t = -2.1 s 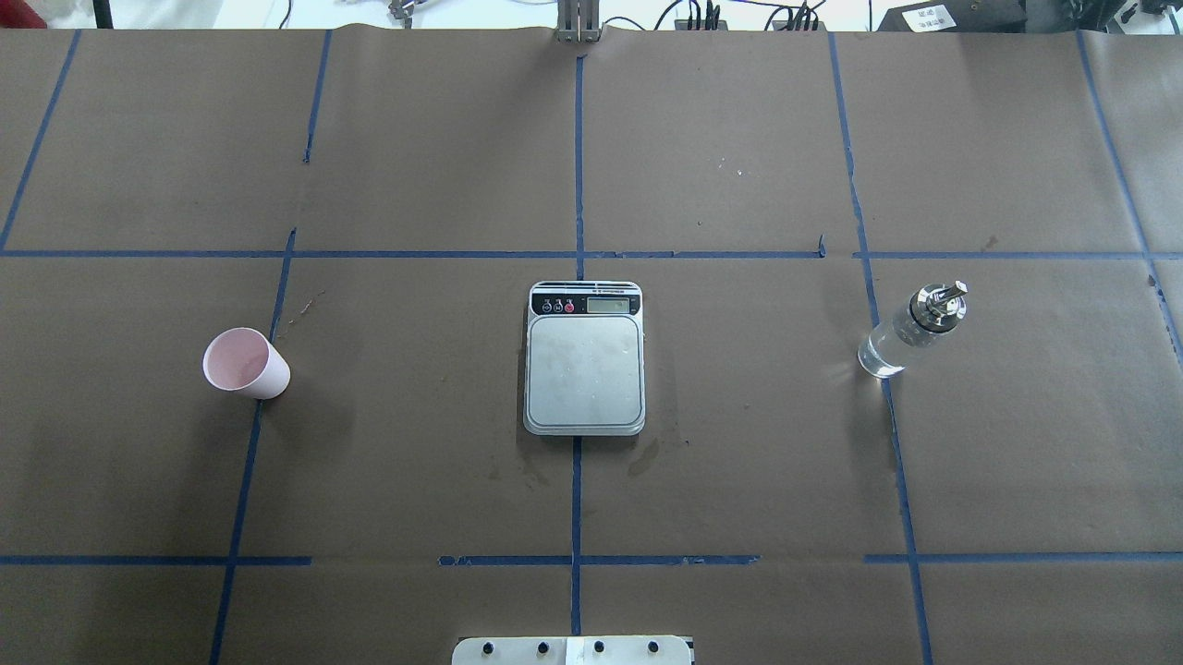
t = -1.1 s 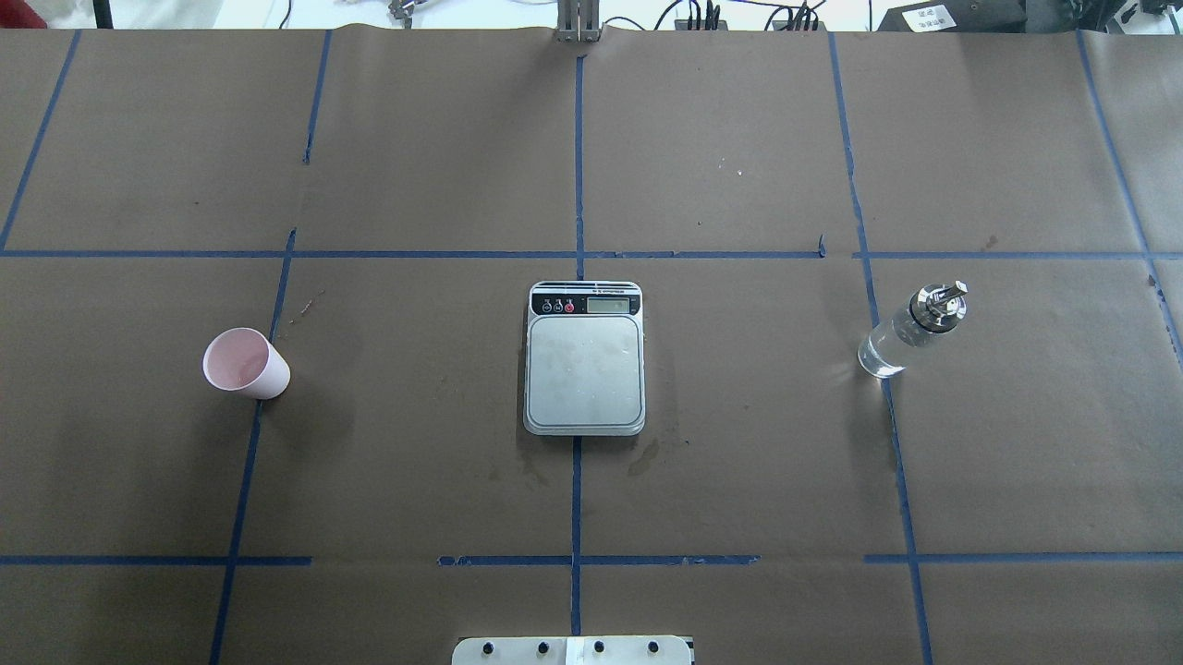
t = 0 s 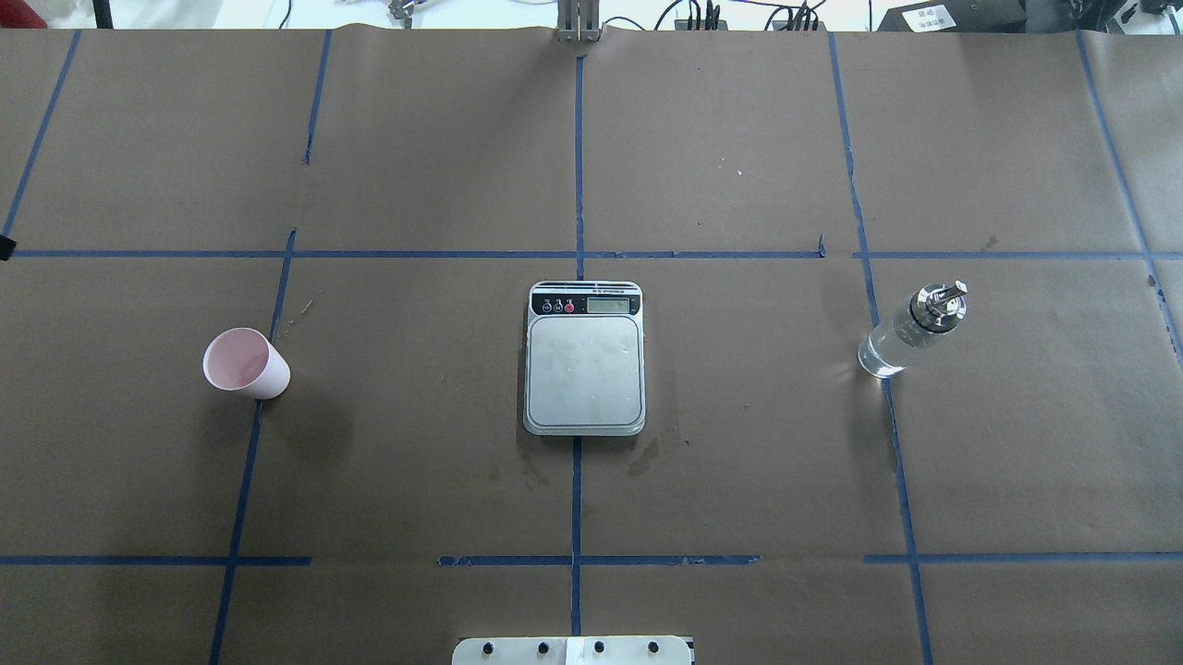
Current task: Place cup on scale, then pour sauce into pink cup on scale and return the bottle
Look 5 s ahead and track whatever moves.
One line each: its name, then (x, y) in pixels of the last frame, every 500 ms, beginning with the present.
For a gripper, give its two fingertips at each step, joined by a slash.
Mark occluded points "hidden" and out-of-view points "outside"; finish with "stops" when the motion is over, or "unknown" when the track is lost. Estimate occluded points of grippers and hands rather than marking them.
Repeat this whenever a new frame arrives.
pink cup: (246, 364) (246, 364) (246, 364) (246, 364) (287, 338) (376, 320) (487, 328) (577, 336) (586, 340) stops
robot's left gripper: outside (68, 298)/(135, 300) (165, 339)/(231, 340) (190, 348)/(249, 350) (235, 351)/(239, 351) (366, 310)/(369, 310) (502, 327)/(504, 326) (548, 346)/(550, 345) (552, 343)/(556, 342) (536, 314)/(573, 304) (495, 277)/(534, 264)
robot's right gripper: outside outside outside outside outside outside outside outside outside outside (1135, 224)/outside

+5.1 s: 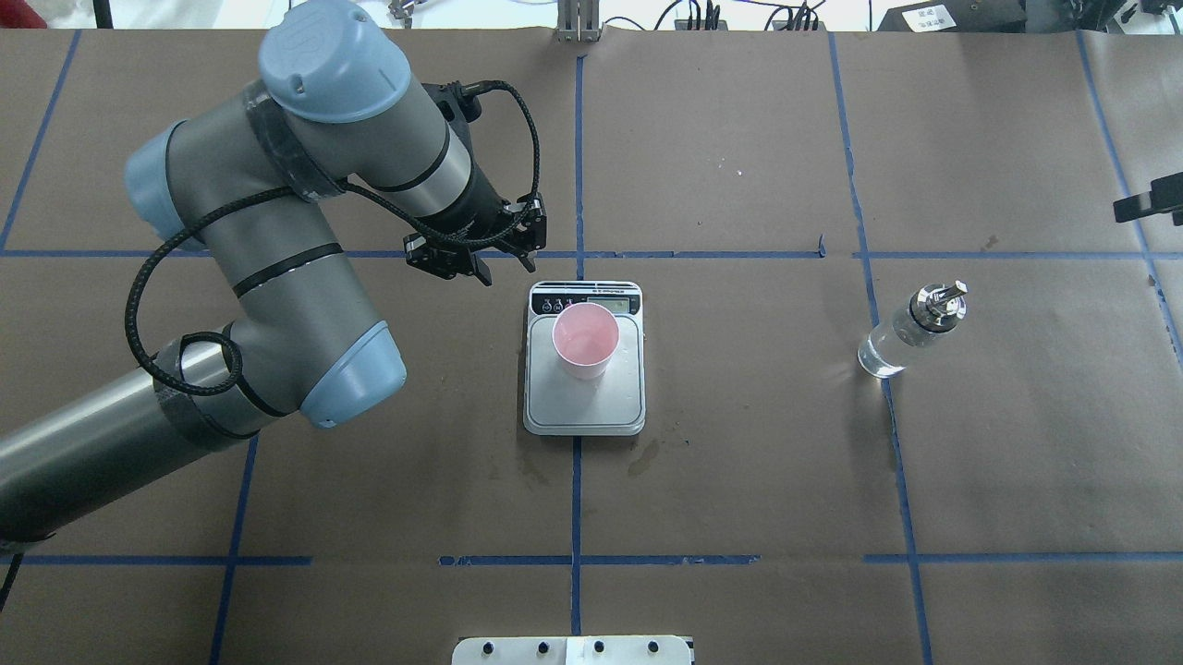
robot's left gripper: (490, 277)/(529, 265) (473, 282)/(513, 270) (465, 276)/(506, 262) (384, 258)/(435, 247) (330, 250)/(403, 239) (328, 249)/(403, 237) (326, 248)/(402, 236) (320, 250)/(397, 237) stops
robot's right gripper: (1119, 221)/(1171, 224) (1007, 272)/(1067, 274) (952, 354)/(1023, 346) (922, 371)/(997, 364) (901, 369)/(975, 369) (902, 357)/(976, 357) (887, 350)/(962, 350) (879, 354)/(952, 351) (879, 361)/(947, 353) (855, 352)/(923, 343) (861, 338)/(928, 330)

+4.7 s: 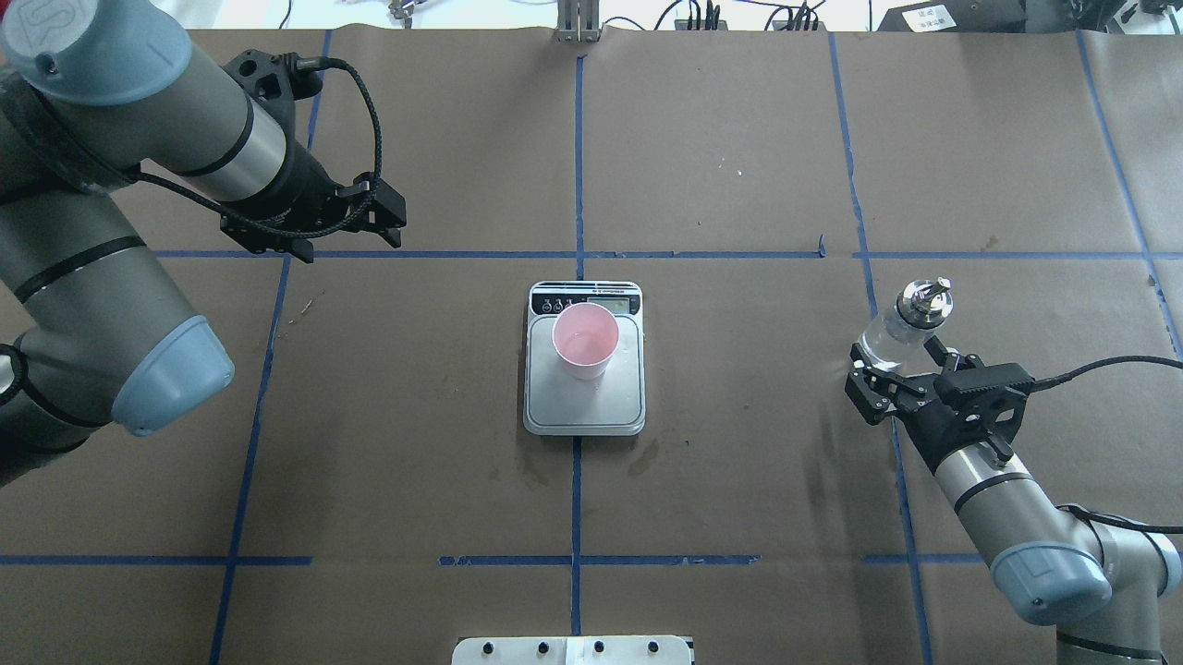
clear glass bottle with metal spout: (902, 327) (907, 325) (908, 325) (908, 320) (883, 299) (847, 277) (777, 261) (730, 268) (723, 277) (721, 275) (717, 268)
robot's left gripper: (313, 253)/(393, 240) (312, 252)/(391, 239) (309, 251)/(389, 238) (311, 250)/(392, 237) (313, 250)/(393, 237) (304, 252)/(386, 239) (275, 256)/(356, 249) (253, 253)/(335, 250) stops
robot's right gripper: (855, 348)/(922, 340) (863, 330)/(930, 322) (861, 315)/(928, 308) (861, 314)/(922, 308) (859, 298)/(908, 292) (812, 266)/(863, 256) (764, 252)/(814, 234) (719, 261)/(758, 236) (714, 269)/(744, 243) (718, 265)/(734, 236) (717, 255)/(722, 225)

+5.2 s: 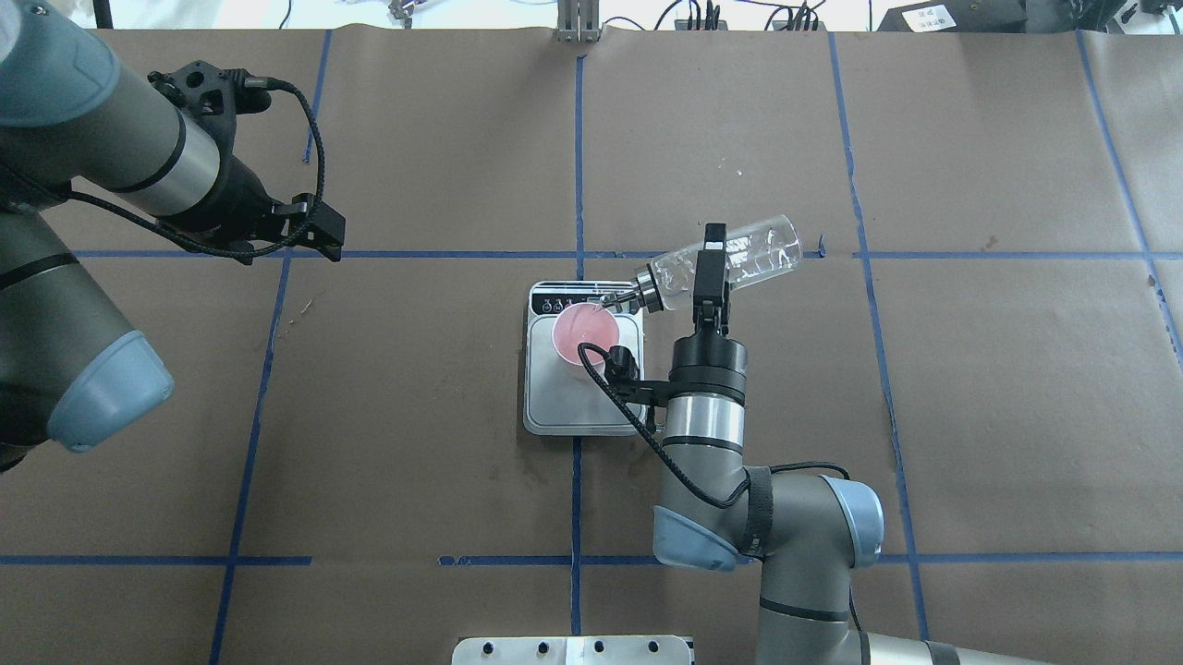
clear glass bottle with metal spout: (715, 264) (714, 264) (714, 265) (717, 283) (711, 294) (705, 301) (757, 308) (825, 310) (890, 309) (897, 328) (893, 342)
robot's right gripper: (719, 253)/(719, 224) (720, 253)/(715, 225) (719, 254)/(713, 226) (715, 268)/(723, 241) (696, 281)/(727, 257) (691, 284)/(734, 264) (717, 298)/(768, 284) (825, 293)/(876, 285) (858, 294)/(907, 295) (854, 311)/(903, 312) (851, 325)/(901, 325)

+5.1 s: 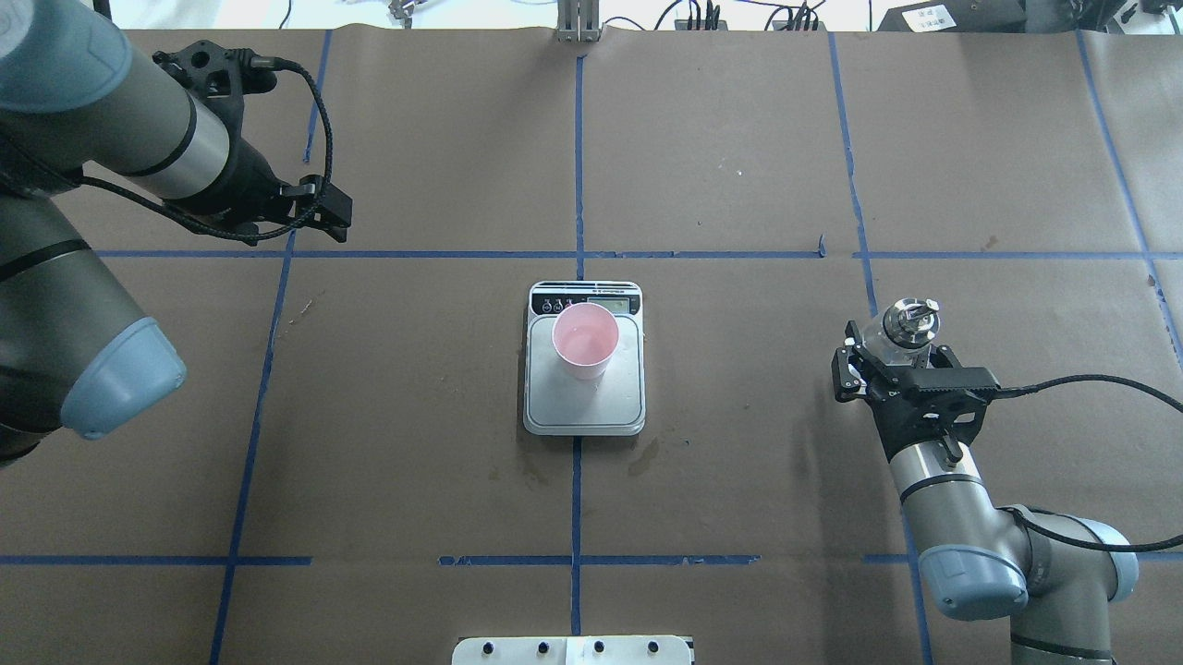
robot's left gripper: (258, 236)/(339, 234) (258, 236)/(339, 234) (259, 235)/(340, 233) (258, 234)/(340, 231) (257, 235)/(338, 233) (256, 236)/(337, 234) (255, 229)/(335, 232) (211, 177)/(292, 189) (120, 148)/(198, 168) outside/(22, 166) outside
robot's right gripper: (851, 326)/(901, 325) (849, 331)/(899, 330) (847, 344)/(919, 341) (852, 362)/(924, 357) (863, 391)/(936, 383) (898, 428)/(969, 416) (970, 434)/(1043, 420) (987, 436)/(1059, 423) (1014, 411)/(1086, 396) (1087, 359)/(1159, 340) (1177, 268)/outside

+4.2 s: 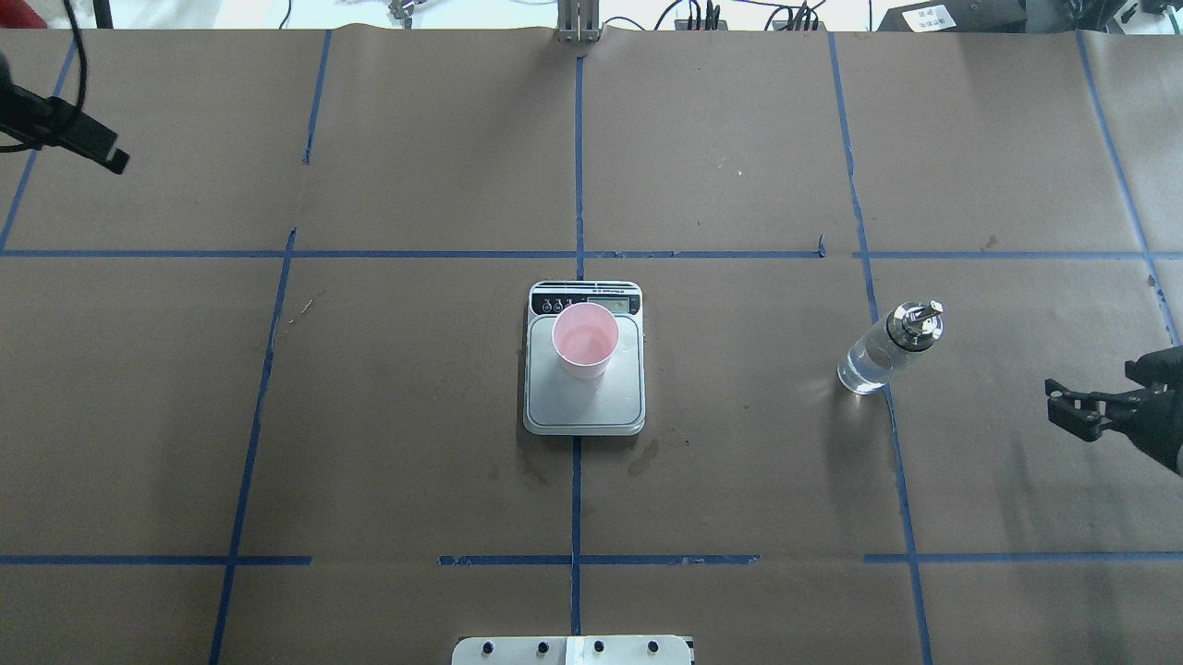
robot's left gripper: (47, 142)/(123, 165) outside outside outside outside outside outside outside outside outside outside
robot's right gripper: (1042, 391)/(1115, 375) (1133, 322)/outside outside outside outside outside outside outside outside outside outside

